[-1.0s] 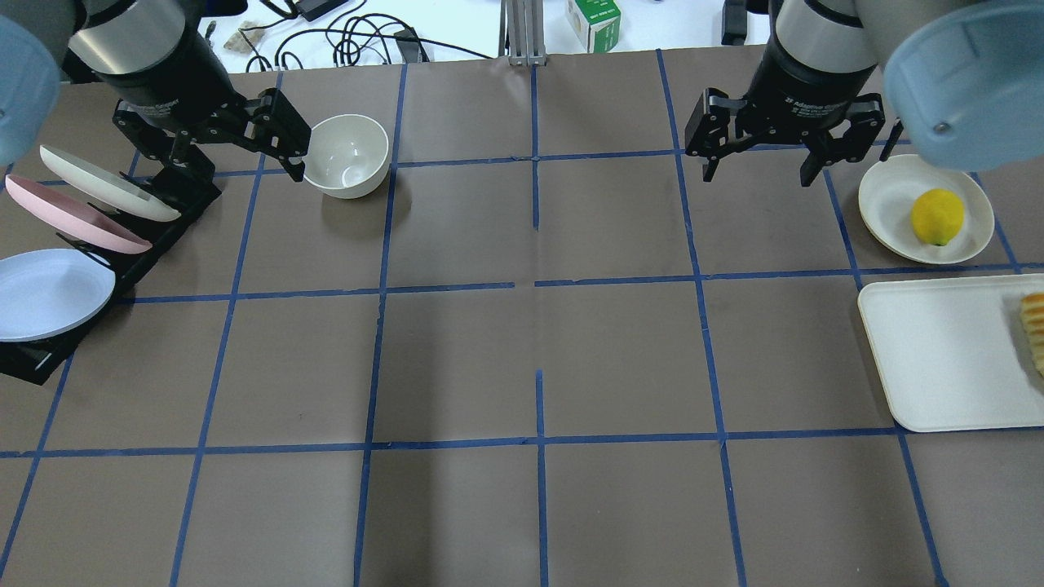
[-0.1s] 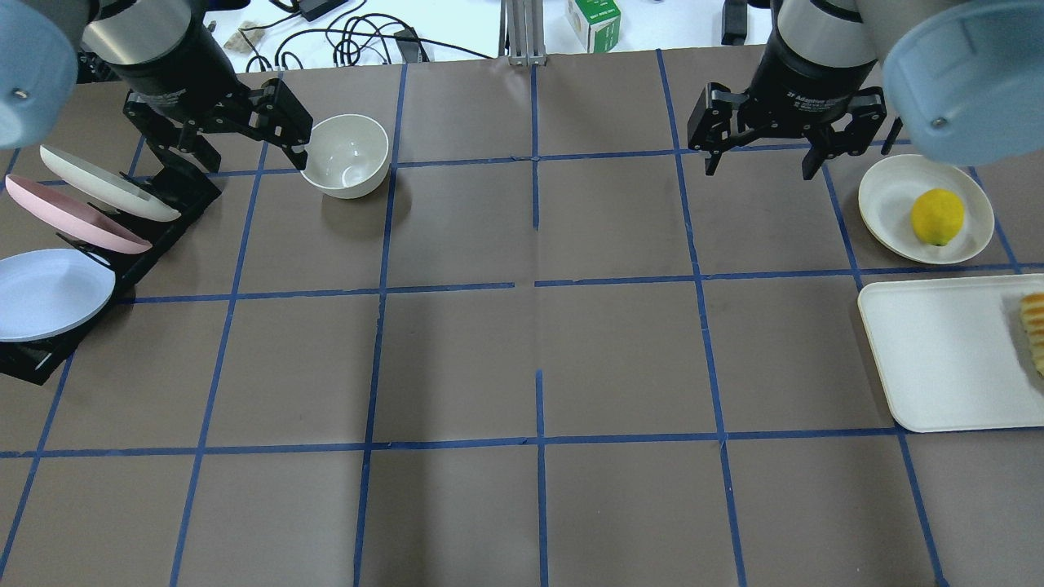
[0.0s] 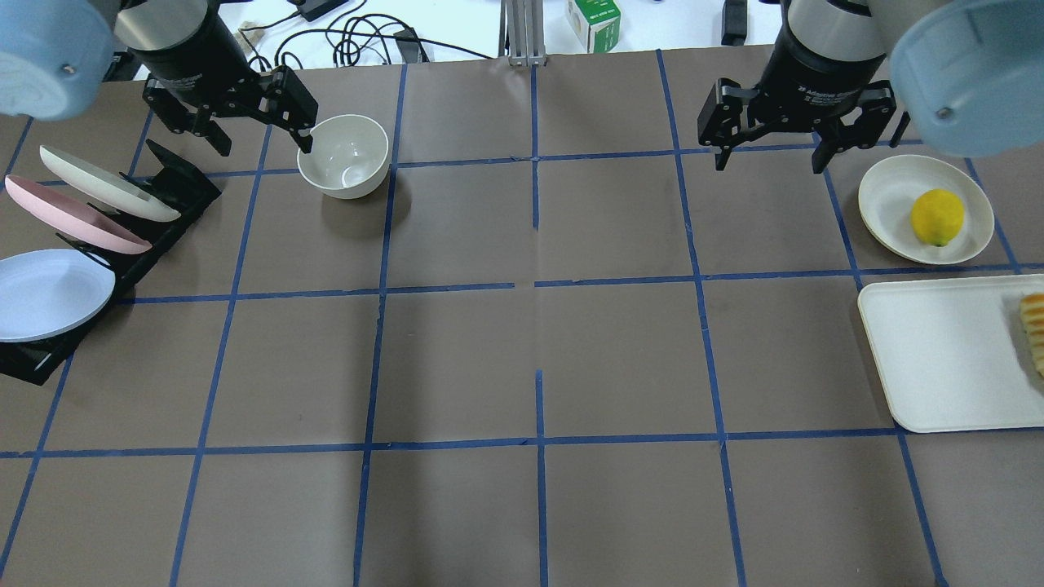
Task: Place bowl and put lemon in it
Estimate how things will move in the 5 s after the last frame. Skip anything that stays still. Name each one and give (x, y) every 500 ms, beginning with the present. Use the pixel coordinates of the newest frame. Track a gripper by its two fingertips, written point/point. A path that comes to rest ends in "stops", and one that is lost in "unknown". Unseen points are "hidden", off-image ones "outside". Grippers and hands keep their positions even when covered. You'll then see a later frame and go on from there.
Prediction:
white bowl: (346, 157) (346, 157) (346, 157) (346, 157) (345, 159) (353, 153) (399, 166) (487, 205) (535, 234) (539, 248) (535, 251)
yellow lemon: (936, 215) (936, 215) (936, 215) (936, 215) (936, 215) (939, 215) (952, 205) (974, 183) (921, 170) (780, 171) (639, 188)
robot's left gripper: (232, 151)/(306, 148) (259, 139)/(316, 136) (283, 163)/(333, 161) (302, 173)/(334, 171) (311, 171)/(313, 171) (312, 161)/(312, 161) (356, 162)/(356, 162) (463, 213)/(463, 213) (495, 249)/(495, 249) (482, 244)/(491, 243) (404, 204)/(463, 194)
robot's right gripper: (724, 163)/(813, 166) (894, 145)/(981, 138) (974, 155)/outside (945, 181)/(1009, 169) (925, 215)/(981, 208) (915, 224)/(962, 219) (941, 204)/(980, 200) (973, 181)/(1018, 175) (910, 175)/(955, 169) (743, 175)/(789, 173) (608, 188)/(652, 189)

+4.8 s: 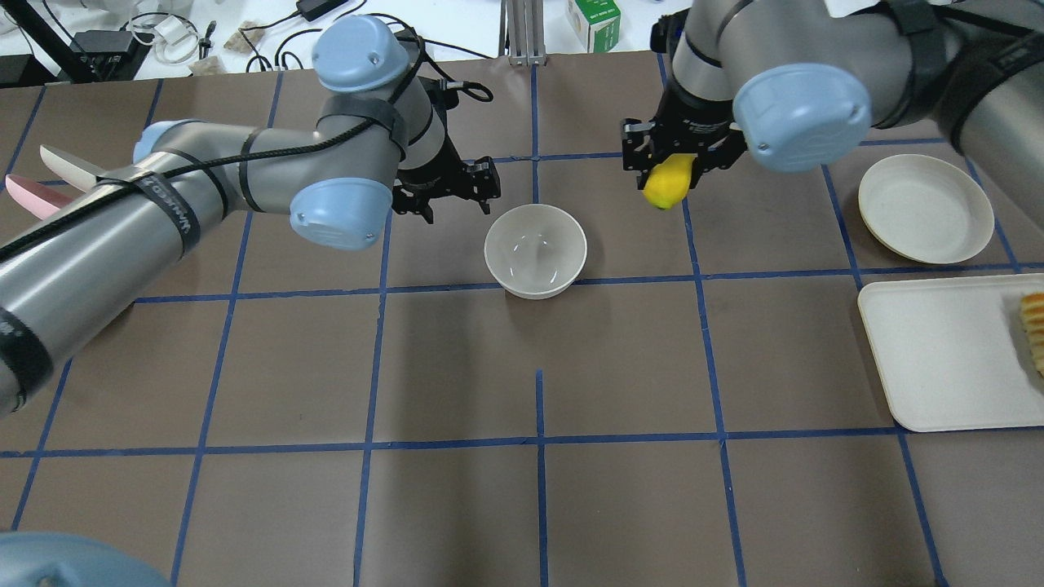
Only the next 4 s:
yellow lemon: (667, 179) (576, 206) (546, 230) (529, 251) (530, 259) stops
robot's left gripper: (438, 218)/(483, 210) (306, 182)/(375, 175) (242, 175)/(322, 171) (224, 177)/(307, 173) (209, 172)/(293, 168) stops
robot's right gripper: (645, 183)/(689, 183) (549, 207)/(591, 208) (514, 242)/(553, 240) (511, 258)/(547, 253) (511, 261)/(547, 256) (502, 236)/(563, 228) (539, 206)/(616, 200) (636, 175)/(723, 175) (688, 167)/(776, 166)

